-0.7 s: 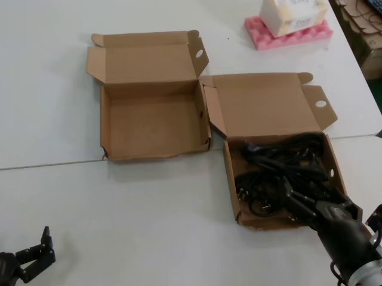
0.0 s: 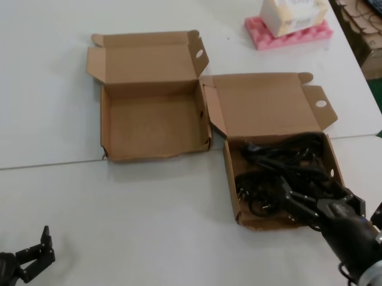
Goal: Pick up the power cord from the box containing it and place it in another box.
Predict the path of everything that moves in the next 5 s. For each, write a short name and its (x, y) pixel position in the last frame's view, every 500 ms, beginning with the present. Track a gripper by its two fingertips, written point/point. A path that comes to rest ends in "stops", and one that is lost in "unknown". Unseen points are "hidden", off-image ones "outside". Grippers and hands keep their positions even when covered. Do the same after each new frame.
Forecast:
bundled black power cord: (288, 167) (288, 167) (288, 167) (288, 167) (288, 166) (285, 167) (284, 152) (234, 116) (184, 94) (157, 84) (144, 97)
robot's left gripper: outside/(66, 216) (3, 214)/(62, 213) (14, 210)/(55, 209) (27, 207)/(44, 207) (32, 206)/(39, 206) stops
robot's right gripper: (286, 179)/(338, 181) (278, 167)/(330, 151) (245, 176)/(290, 157) (249, 170)/(288, 152) (256, 163)/(279, 152) (261, 160)/(271, 154) (277, 128)/(282, 125) (246, 88)/(251, 86) (147, 81)/(151, 77) (134, 75)/(137, 69) (136, 85)/(140, 75)

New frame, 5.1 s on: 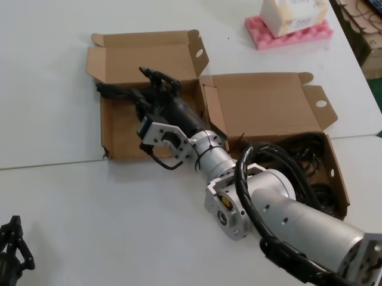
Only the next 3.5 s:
robot's left gripper: (33, 206)/(39, 206) (33, 206)/(39, 206) (32, 206)/(39, 206) (25, 208)/(46, 207) (13, 211)/(55, 210) (9, 212)/(58, 211) (2, 215)/(63, 213) outside/(66, 216)
robot's right gripper: (134, 85)/(140, 72) outside (187, 4)/outside (197, 53)/(263, 24) (215, 92)/(277, 77) (238, 129)/(295, 125) (268, 165)/(320, 170) (281, 179)/(332, 187)

